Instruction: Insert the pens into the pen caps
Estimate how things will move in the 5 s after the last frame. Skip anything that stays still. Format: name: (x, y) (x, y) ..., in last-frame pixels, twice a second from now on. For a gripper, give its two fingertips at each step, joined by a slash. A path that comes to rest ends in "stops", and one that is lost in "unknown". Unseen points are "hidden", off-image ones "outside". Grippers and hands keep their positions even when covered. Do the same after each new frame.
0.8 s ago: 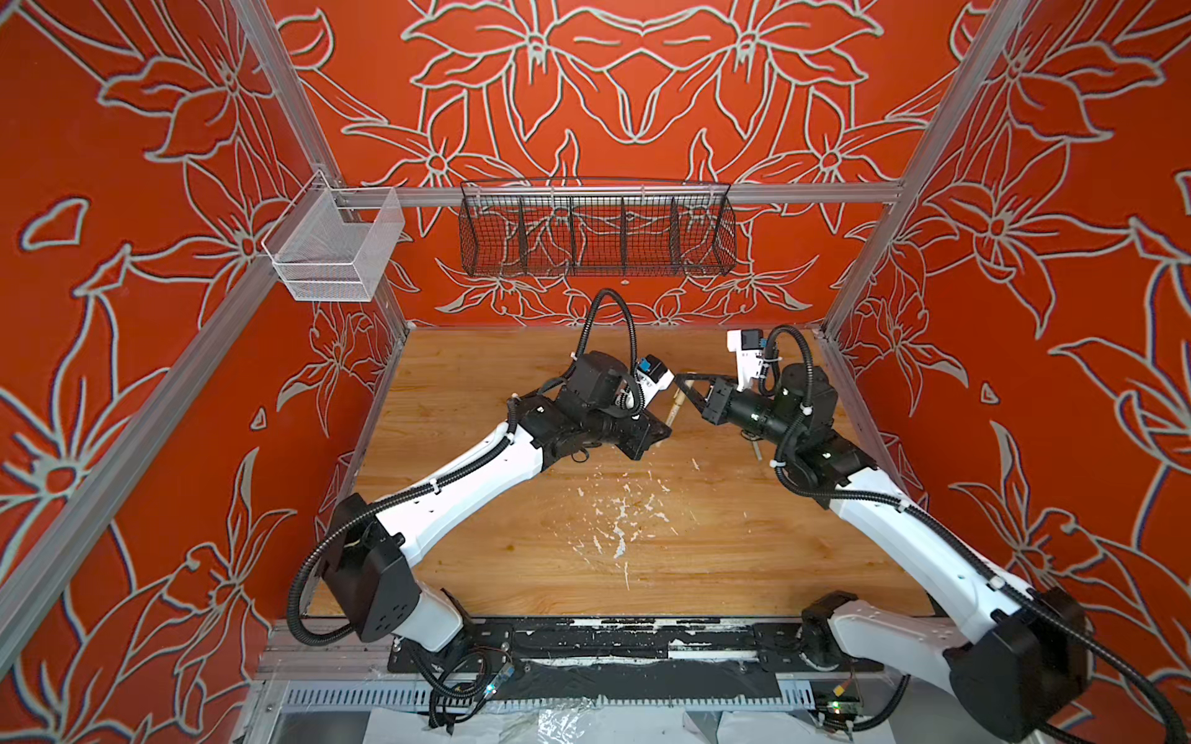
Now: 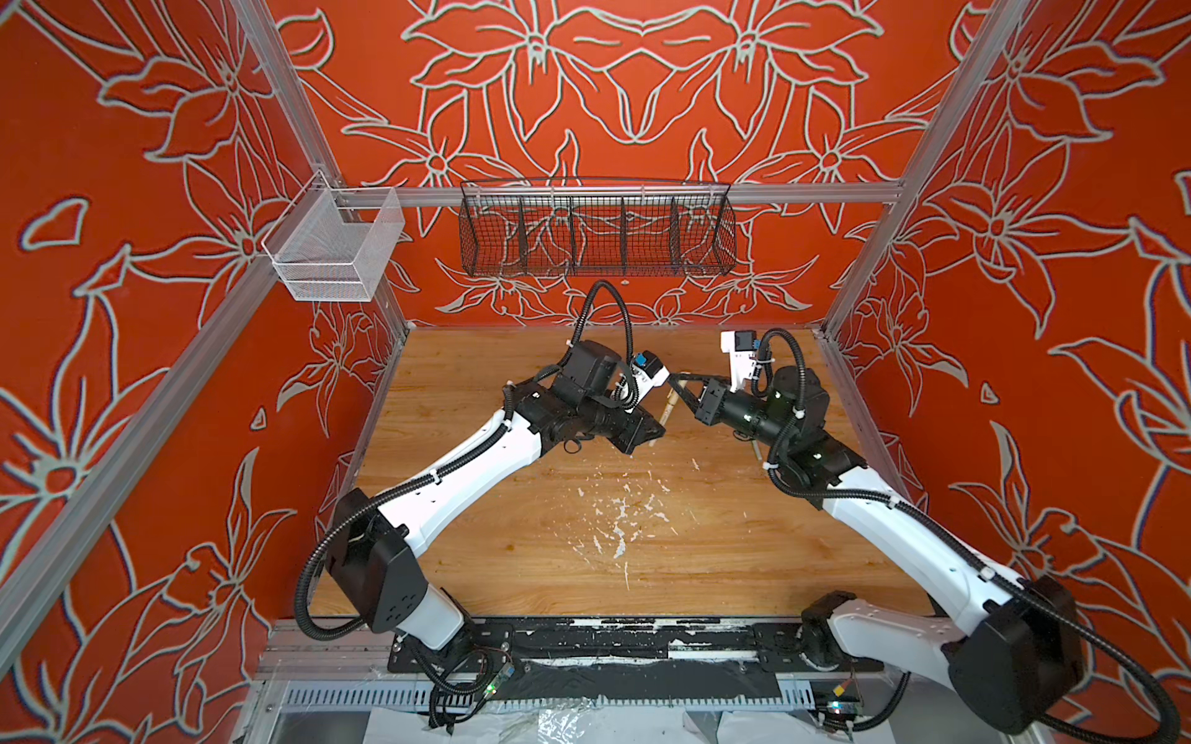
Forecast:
tan pen: (664, 417) (664, 417) (664, 417) (657, 426) (658, 456) (661, 459) (665, 451) (671, 438) (676, 427) stops
tan pen cap: (672, 396) (672, 396) (672, 396) (664, 402) (664, 430) (666, 434) (669, 427) (677, 415) (683, 405) stops
robot's left gripper: (659, 426)/(661, 427) (660, 425)/(662, 427) (662, 426)/(663, 427) (654, 436)/(656, 437) (657, 407)/(666, 416) (646, 458)/(659, 466) (661, 475)/(667, 479) (664, 462)/(666, 463) (674, 438)/(675, 438) (674, 428)/(675, 429) (672, 427)/(677, 429)
robot's right gripper: (666, 383)/(669, 383) (666, 382)/(668, 382) (665, 381)/(668, 381) (656, 387)/(659, 387) (654, 419)/(658, 420) (660, 415)/(663, 416) (660, 414)/(662, 415) (663, 406)/(666, 407) (678, 388)/(681, 389) stops

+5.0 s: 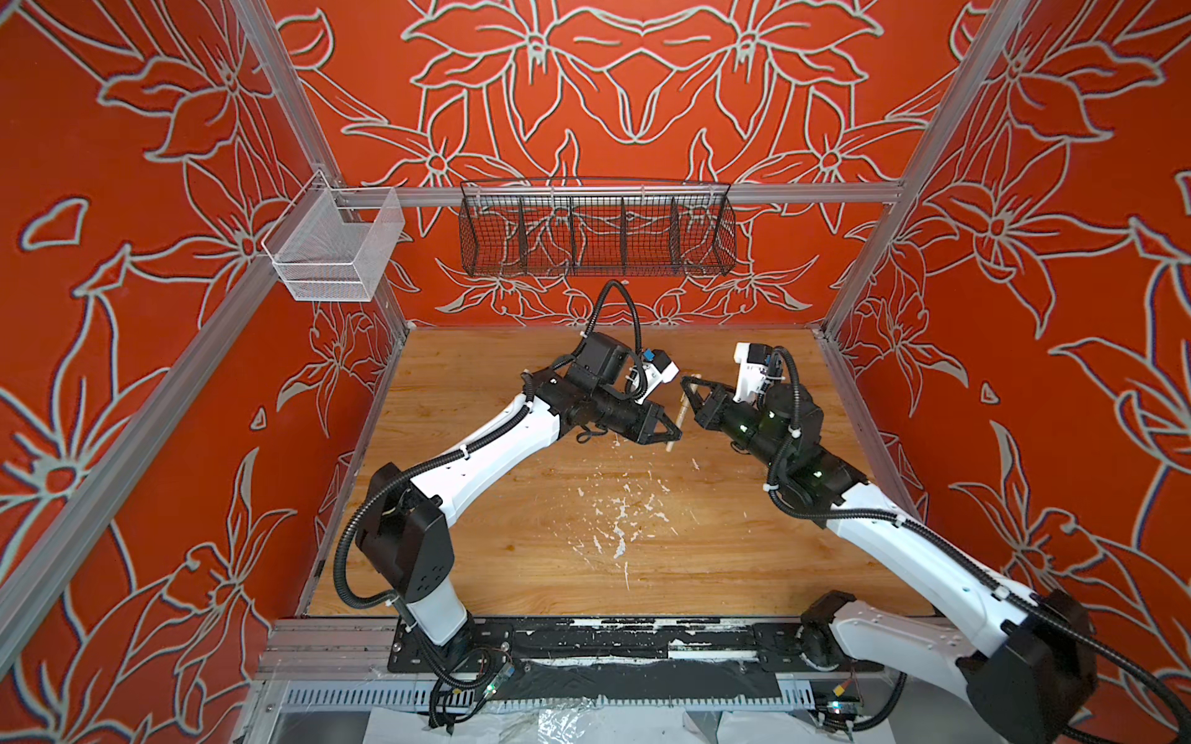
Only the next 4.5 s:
tan pen: (677, 422) (694, 458) (696, 457) (699, 450) stops
tan pen cap: (685, 400) (693, 436) (693, 438) (695, 432) stops
robot's left gripper: (674, 429)/(676, 430) (576, 413)/(617, 424) (485, 468)/(533, 467) (471, 472)/(520, 468) (466, 471)/(515, 466) (431, 469)/(478, 455) (452, 452)/(497, 446) (463, 443)/(506, 441) (463, 443)/(506, 440) (475, 442)/(494, 441)
robot's right gripper: (680, 385)/(683, 386) (684, 418)/(689, 419) (684, 432)/(689, 432) (688, 422)/(692, 422) (685, 420)/(699, 420) (717, 405)/(741, 405) (782, 465)/(809, 469) (752, 442)/(798, 443) (752, 437)/(798, 437) (771, 435)/(780, 436)

